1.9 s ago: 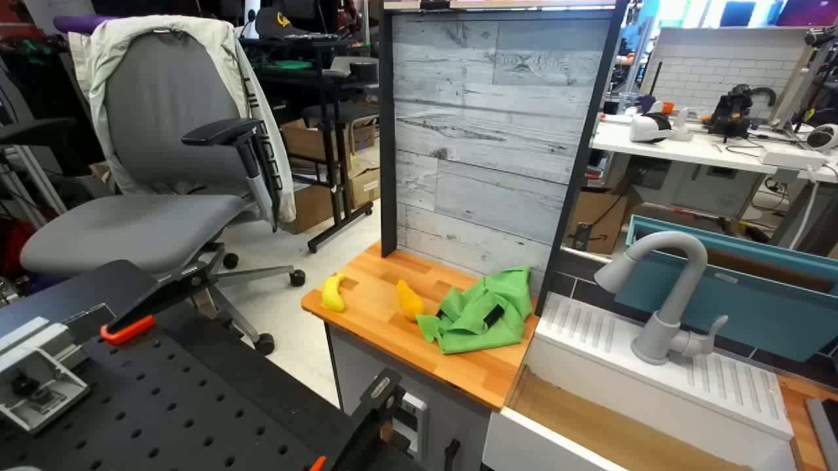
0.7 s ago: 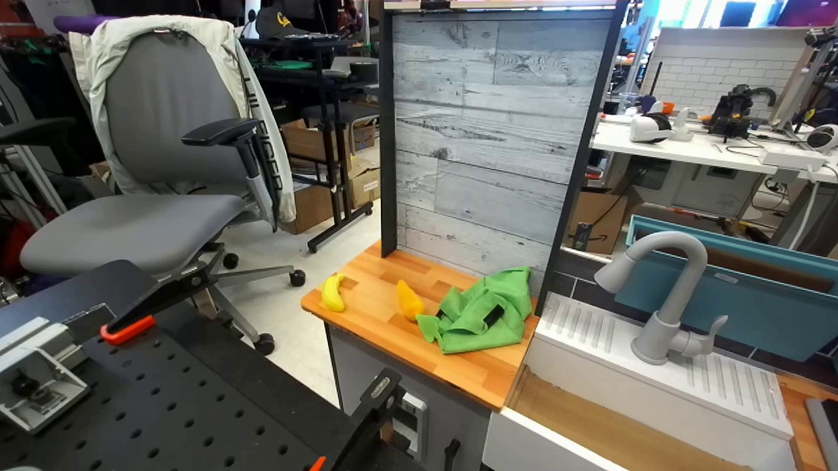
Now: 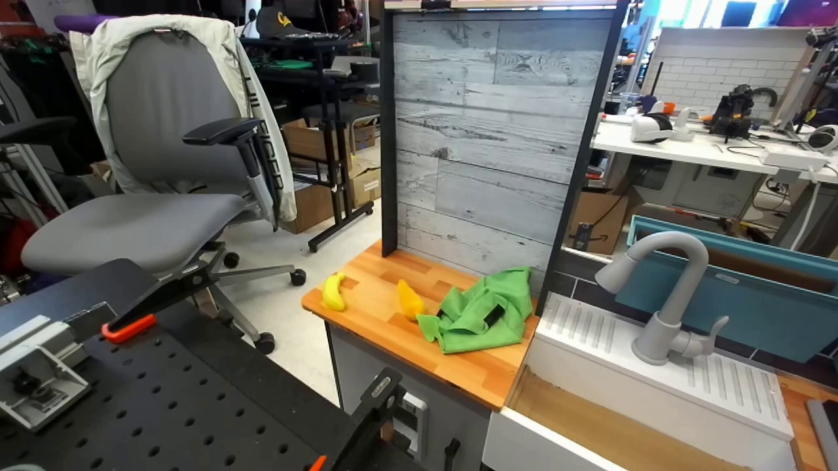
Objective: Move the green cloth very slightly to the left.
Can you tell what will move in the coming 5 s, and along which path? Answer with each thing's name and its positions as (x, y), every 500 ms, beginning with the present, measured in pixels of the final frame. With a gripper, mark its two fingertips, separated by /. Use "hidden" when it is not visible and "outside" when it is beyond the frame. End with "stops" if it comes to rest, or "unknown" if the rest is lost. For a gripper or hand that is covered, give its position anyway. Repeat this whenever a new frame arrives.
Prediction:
gripper: outside (498, 89)/(444, 71) (540, 170)/(488, 144) (546, 169)/(493, 143) (537, 191)/(486, 165) (538, 254)/(487, 226) (552, 296)/(501, 266) (561, 335)/(510, 304) (555, 353)/(507, 324) (536, 350)/(507, 334) (532, 343)/(527, 341)

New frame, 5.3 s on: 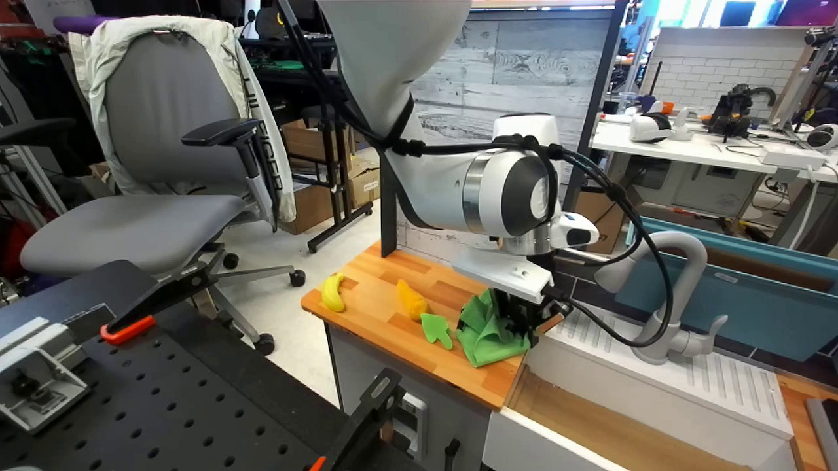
green cloth: (487, 323) (485, 321) (470, 314) (462, 300) (456, 290) (451, 294) (445, 296) (445, 298) (446, 301) (449, 300) (453, 298)
orange plush toy: (412, 301) (412, 301) (410, 300) (404, 301) (399, 302) stops
gripper: (532, 342)/(528, 340) (528, 333)/(524, 331) (500, 309)/(496, 307) (478, 262)/(474, 261) (460, 259)/(457, 257) (450, 266)/(447, 265) (442, 284)/(439, 283) (446, 288)/(434, 283) (457, 293)/(426, 280) (460, 292)/(425, 278) (478, 273)/(441, 257)

